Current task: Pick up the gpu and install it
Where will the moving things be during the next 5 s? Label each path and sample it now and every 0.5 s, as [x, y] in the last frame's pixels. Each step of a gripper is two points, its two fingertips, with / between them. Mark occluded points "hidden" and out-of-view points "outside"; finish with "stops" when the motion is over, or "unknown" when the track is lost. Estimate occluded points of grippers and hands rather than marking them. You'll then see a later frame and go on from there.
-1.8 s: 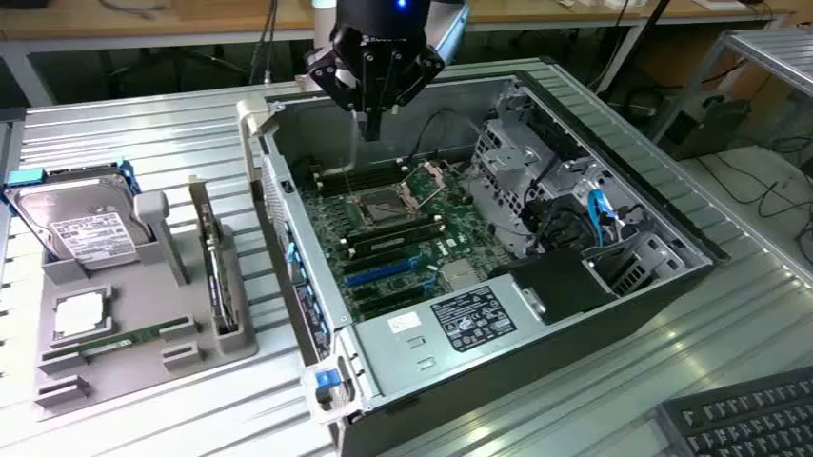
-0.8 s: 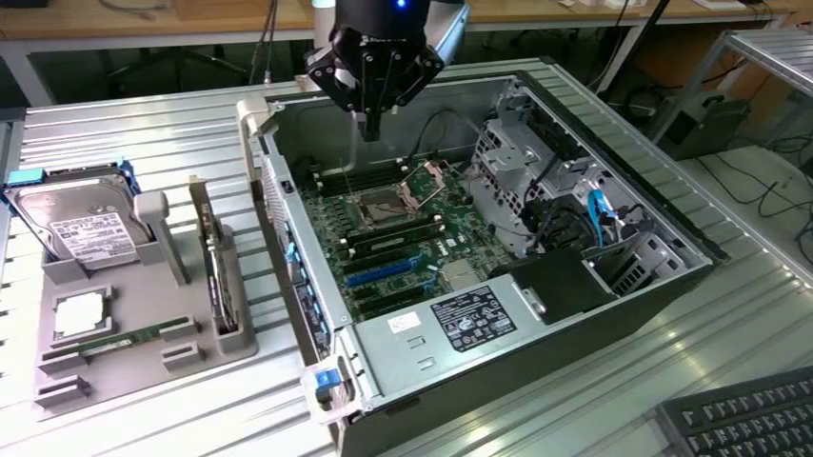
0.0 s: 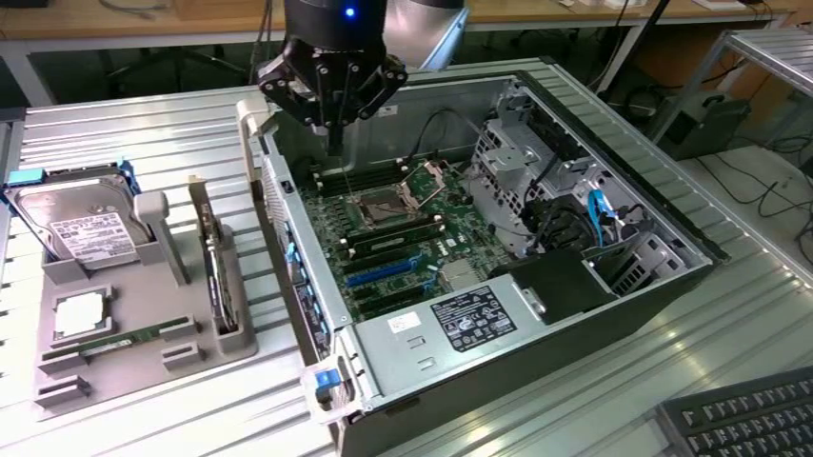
gripper: [341, 149]/[338, 149] [315, 158]/[311, 158] [286, 168]/[283, 168] [262, 177]/[258, 178] [235, 188]/[231, 189] [209, 200]/[205, 200] [197, 207]/[193, 207] [197, 207]/[193, 207] [197, 207]/[193, 207] [205, 205]/[185, 209] [216, 207]/[176, 214]

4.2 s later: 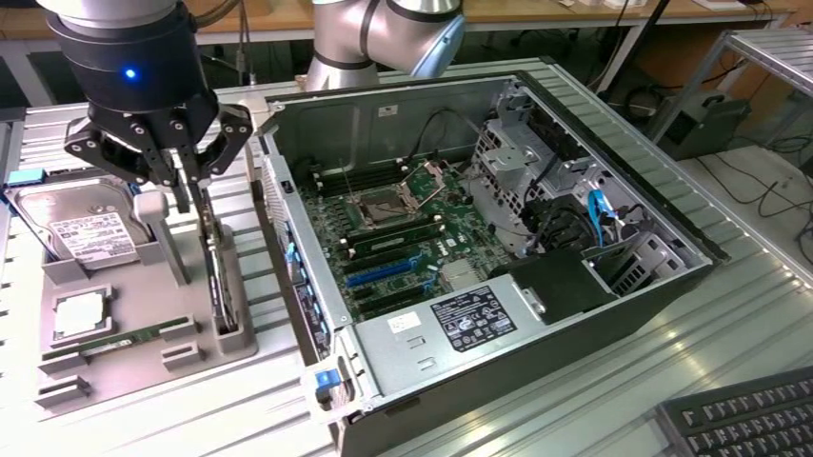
gripper: [197, 207]/[193, 207] [212, 204]/[179, 210] [217, 210]/[177, 217] [219, 216]/[179, 222] [222, 221]/[183, 227] [224, 229]/[186, 235] [223, 235]/[186, 242] [223, 242]/[186, 249] [224, 248]/[188, 255] [226, 254]/[191, 261] [227, 258]/[193, 265]

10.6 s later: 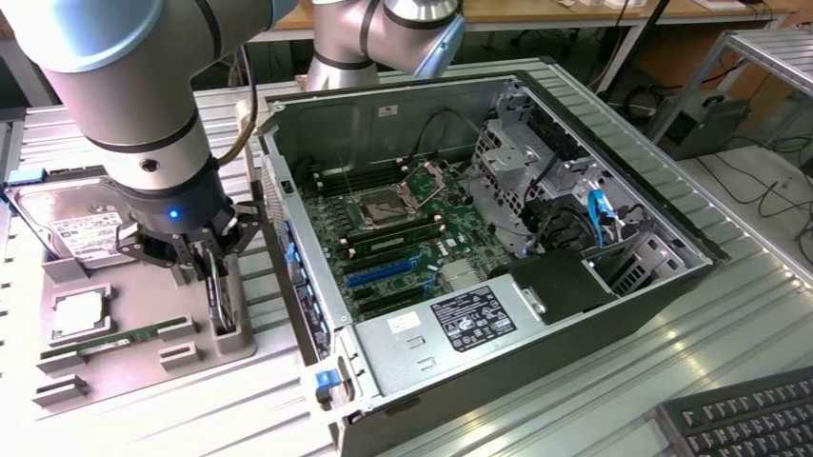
graphics card: [213, 268] [213, 266] [213, 263] [213, 260] [209, 250] [205, 241] [202, 227] [202, 210] [203, 197] [231, 184] [258, 172]
gripper: [222, 273]/[207, 276] [223, 272]/[208, 276] [223, 268]/[208, 271] [222, 262]/[206, 266] [219, 253]/[203, 258] [215, 240]/[198, 244] [212, 225]/[194, 229] [209, 206]/[191, 210] [213, 191]/[193, 195] [234, 170]/[214, 174] [263, 150]/[243, 154]

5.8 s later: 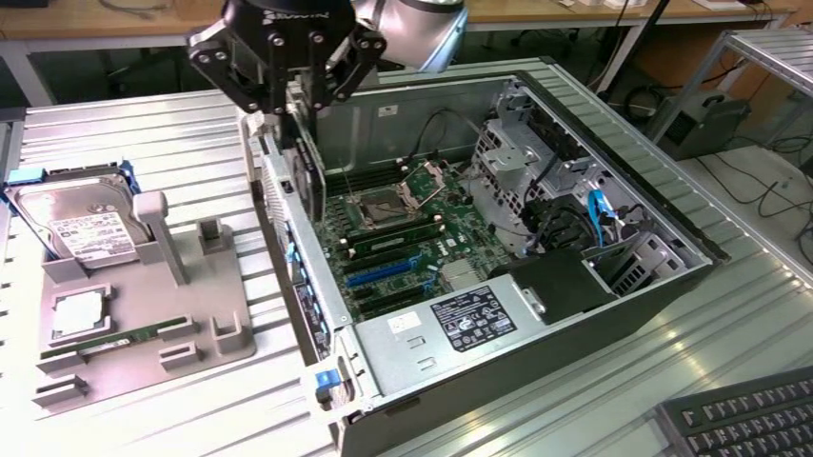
graphics card: [302, 152] [331, 149] [360, 149] [387, 151] [402, 154] [417, 157] [429, 159] stops
gripper: [310, 139]/[291, 143] [335, 135]/[317, 139] [364, 136]/[346, 139] [393, 142]/[377, 145] [419, 148]/[404, 151] [439, 152]/[425, 155] stops

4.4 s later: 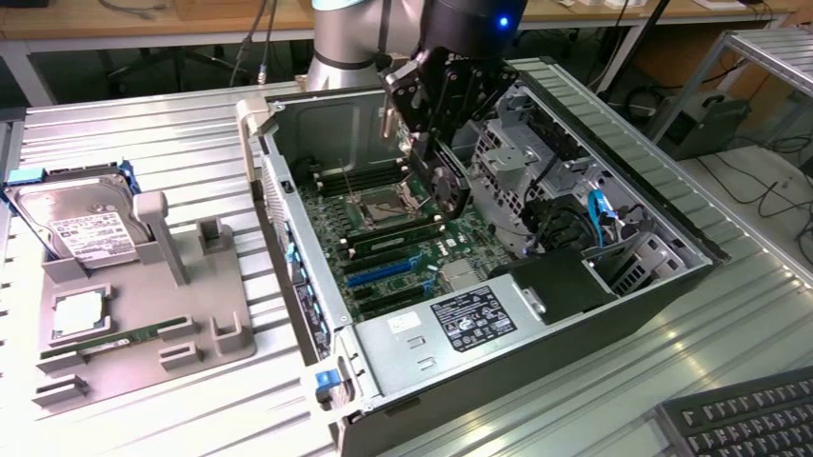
graphics card: [428, 159] [426, 159] [424, 159] [422, 159] [420, 159] [418, 163] [416, 166] [415, 169] [414, 173] [412, 176] [411, 180]
gripper: [439, 152]/[425, 155] [438, 151]/[425, 156] [436, 152]/[425, 158] [435, 153]/[425, 160] [433, 155]/[425, 163] [432, 157]/[425, 166] [430, 160]/[424, 169] [428, 163]/[424, 173] [426, 166]/[424, 177] [425, 169]/[424, 180] [424, 172]/[424, 183]

